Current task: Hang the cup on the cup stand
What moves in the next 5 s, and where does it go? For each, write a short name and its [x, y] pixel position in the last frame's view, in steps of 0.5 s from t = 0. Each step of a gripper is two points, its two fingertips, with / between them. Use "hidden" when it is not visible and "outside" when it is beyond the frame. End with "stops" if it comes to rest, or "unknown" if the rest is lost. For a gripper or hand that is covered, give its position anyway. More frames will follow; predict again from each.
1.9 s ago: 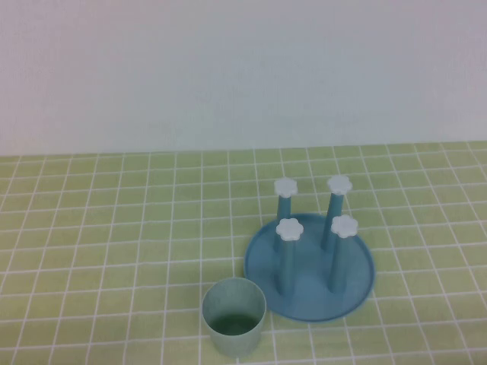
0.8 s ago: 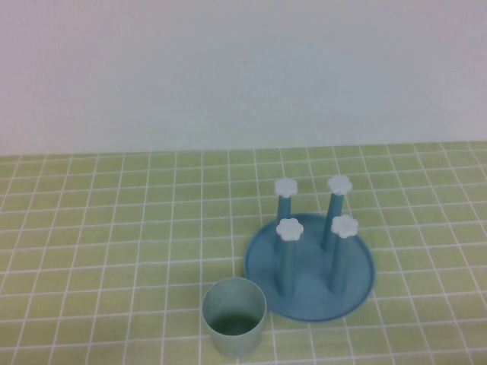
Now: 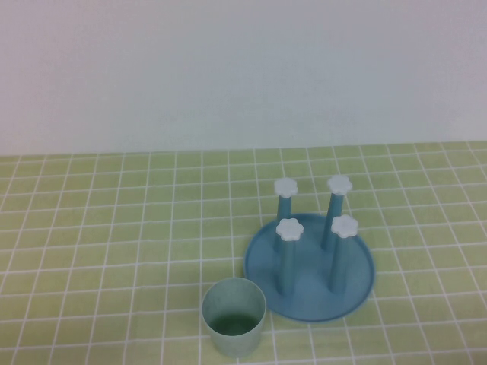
pale green cup: [234, 316] [234, 316] [234, 316] [234, 316] [234, 316] [234, 316] [234, 316] [234, 316] [234, 316] [255, 320] [280, 326]
robot's left gripper: outside outside outside outside outside outside [80, 216]/[114, 219] [129, 233]/[148, 234] [202, 257]/[221, 268] [203, 291]/[227, 304] [216, 313]/[225, 317]

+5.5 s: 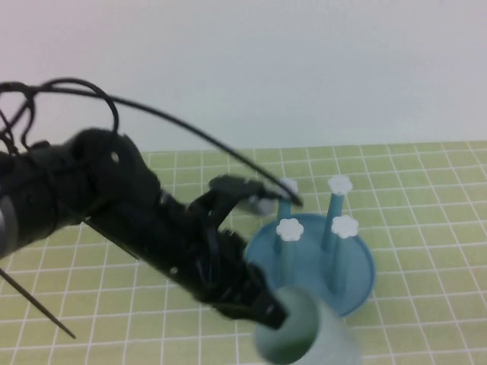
pale green cup: [306, 331] [402, 324] [480, 320] [481, 326] [483, 332] [484, 340] [483, 354] hidden hidden hidden hidden
robot's left gripper: [299, 302]/[299, 302] [463, 250]/[463, 250] outside outside outside outside outside outside outside outside outside

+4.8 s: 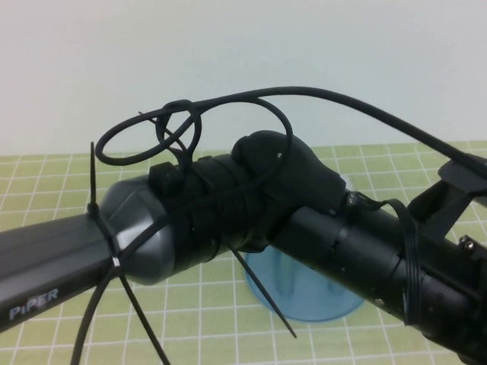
pale green cup: hidden hidden hidden [466, 160] [476, 186] [483, 223] hidden hidden hidden hidden hidden
robot's left gripper: outside outside outside outside outside outside outside outside outside outside [466, 88]/[466, 88]

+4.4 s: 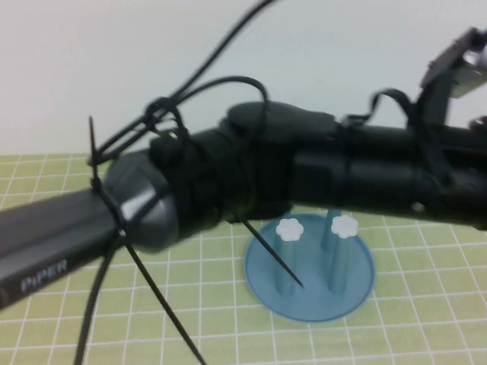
pale green cup: hidden hidden hidden [416, 141] [360, 148] [303, 154] [288, 175] [283, 198] [282, 212] stops
robot's left gripper: outside outside [344, 102]/[344, 102] [239, 109]/[239, 109] [174, 124]/[174, 124] [117, 128]/[117, 128] [121, 123]/[121, 123] [121, 123]/[121, 123] [121, 123]/[121, 123] [100, 132]/[100, 132] [44, 167]/[44, 167]
robot's right gripper: outside outside outside [398, 125]/[436, 113] [323, 128]/[360, 106] [278, 151]/[312, 125] [269, 170]/[301, 145] [267, 197]/[296, 173] [264, 199]/[297, 172] [275, 186]/[311, 160] [400, 76]/[430, 68]

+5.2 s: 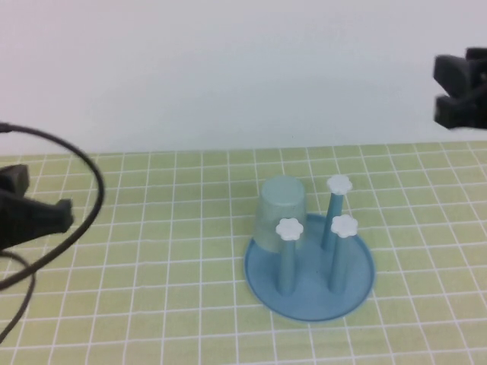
robot's left gripper: [12, 176]/[12, 176] outside outside outside outside outside outside outside [14, 338]/[14, 338] outside outside
robot's right gripper: [444, 65]/[472, 58] outside outside outside outside outside outside outside outside outside outside

